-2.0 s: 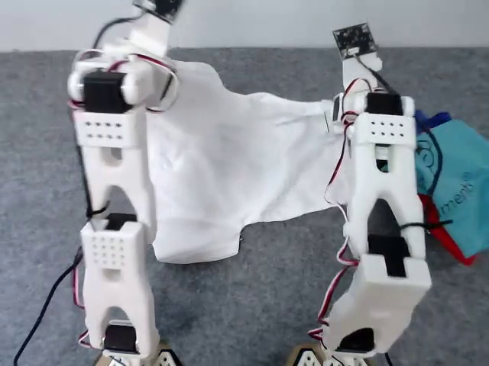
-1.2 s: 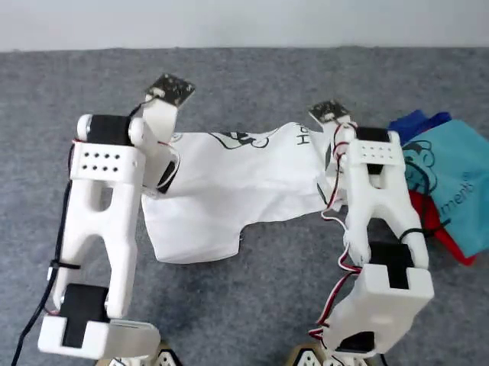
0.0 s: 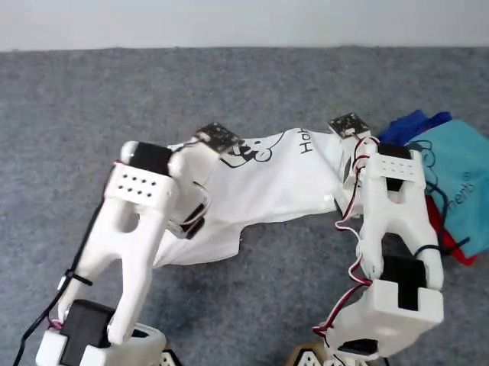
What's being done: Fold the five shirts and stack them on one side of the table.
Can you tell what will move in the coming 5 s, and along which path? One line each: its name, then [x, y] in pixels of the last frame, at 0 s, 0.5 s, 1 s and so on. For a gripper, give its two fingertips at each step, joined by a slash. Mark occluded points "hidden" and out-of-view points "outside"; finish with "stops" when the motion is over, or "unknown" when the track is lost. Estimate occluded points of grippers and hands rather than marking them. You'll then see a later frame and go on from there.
white printed T-shirt: [233, 191] [233, 191] [233, 191] [233, 191] [226, 190] [199, 190] [188, 190] [186, 192] stops
left gripper: [188, 239]/[180, 236] [148, 222]/[132, 217] [150, 205]/[133, 199] [155, 204]/[140, 198] [142, 200]/[132, 196] [108, 203]/[101, 201] [114, 200]/[107, 199] [102, 204]/[95, 203] [112, 206]/[83, 202] [69, 147]/[32, 159] [152, 176]/[112, 180]
right gripper: [343, 214]/[350, 214] [350, 214]/[372, 208] [351, 215]/[377, 206] [351, 215]/[377, 207] [350, 221]/[376, 212] [347, 222]/[373, 214] [322, 213]/[347, 205] [297, 202]/[321, 194] [288, 206]/[310, 197] [289, 213]/[312, 203] [304, 186]/[327, 179]

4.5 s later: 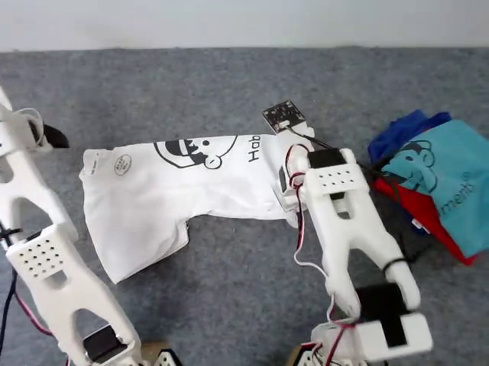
white printed T-shirt: [183, 193] [183, 193] [183, 193] [183, 193] [186, 190] [192, 186] stops
left gripper: [69, 147]/[32, 159] [152, 176]/[112, 180] [169, 184]/[128, 185] [169, 186]/[129, 187] [170, 188]/[130, 189] [170, 188]/[130, 189] [171, 197]/[133, 198] stops
right gripper: [289, 213]/[312, 203] [304, 186]/[327, 179] [297, 171]/[319, 164] [289, 164]/[306, 158] [294, 159]/[304, 156] [300, 155]/[310, 152] [304, 139]/[323, 134] [303, 180]/[323, 174] [293, 207]/[313, 198] [287, 213]/[304, 205] [288, 210]/[299, 205]

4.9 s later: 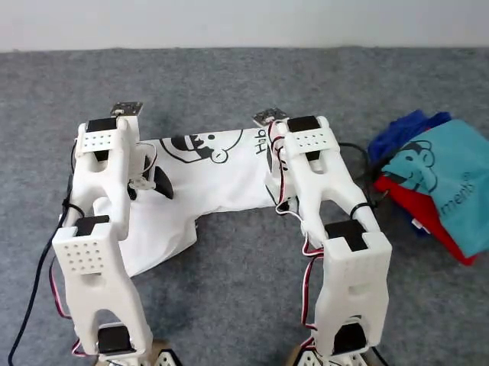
right gripper: [285, 212]/[296, 207] [300, 201]/[308, 197] [308, 196]/[315, 193] [303, 198]/[312, 194] [297, 192]/[312, 184] [283, 190]/[303, 180] [281, 184]/[295, 177] [280, 165]/[287, 161] [252, 155]/[258, 151] [253, 157]/[260, 154] [279, 169]/[291, 163]

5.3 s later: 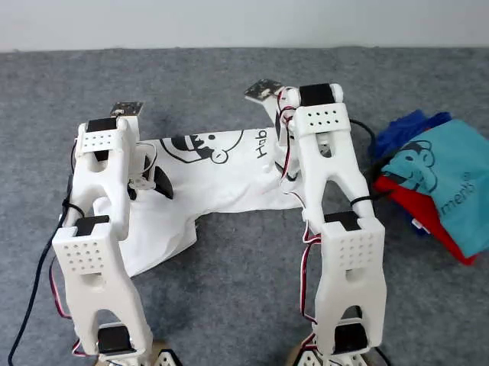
right gripper: [292, 181]/[311, 171] [289, 154]/[312, 145] [283, 156]/[306, 149] [281, 157]/[304, 149] [284, 159]/[303, 153] [285, 159]/[301, 153] [285, 159]/[301, 154] [286, 159]/[302, 154] [288, 158]/[304, 153] [292, 154]/[307, 149] [295, 154]/[306, 151]

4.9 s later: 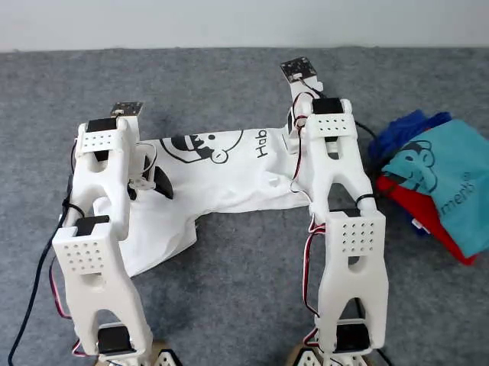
left gripper: [172, 199]/[134, 200] [172, 199]/[134, 200] [172, 199]/[134, 200] [172, 199]/[134, 200] [172, 199]/[134, 200] [172, 199]/[134, 200] [172, 199]/[134, 200] [172, 199]/[134, 200] [172, 199]/[134, 200] [172, 199]/[134, 200] [169, 217]/[129, 213]
right gripper: [293, 155]/[305, 151] [300, 153]/[310, 149] [307, 150]/[315, 147] [305, 170]/[315, 165] [297, 204]/[311, 197] [306, 207]/[319, 202] [314, 195]/[329, 190] [289, 184]/[305, 178] [304, 194]/[319, 189] [306, 184]/[320, 179] [316, 202]/[330, 197]

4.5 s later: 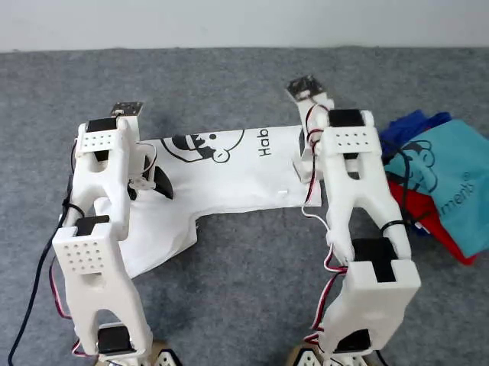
left gripper: [172, 199]/[134, 200] [169, 217]/[129, 213] [166, 235]/[124, 226] [158, 255]/[121, 246] [147, 278]/[118, 271] [135, 277]/[121, 273] [126, 257]/[118, 255] [130, 248]/[121, 245] [142, 269]/[131, 263] [147, 271]/[138, 268] [144, 250]/[136, 248]
right gripper: [306, 184]/[320, 179] [316, 202]/[330, 197] [326, 221]/[340, 215] [330, 229]/[343, 222] stops

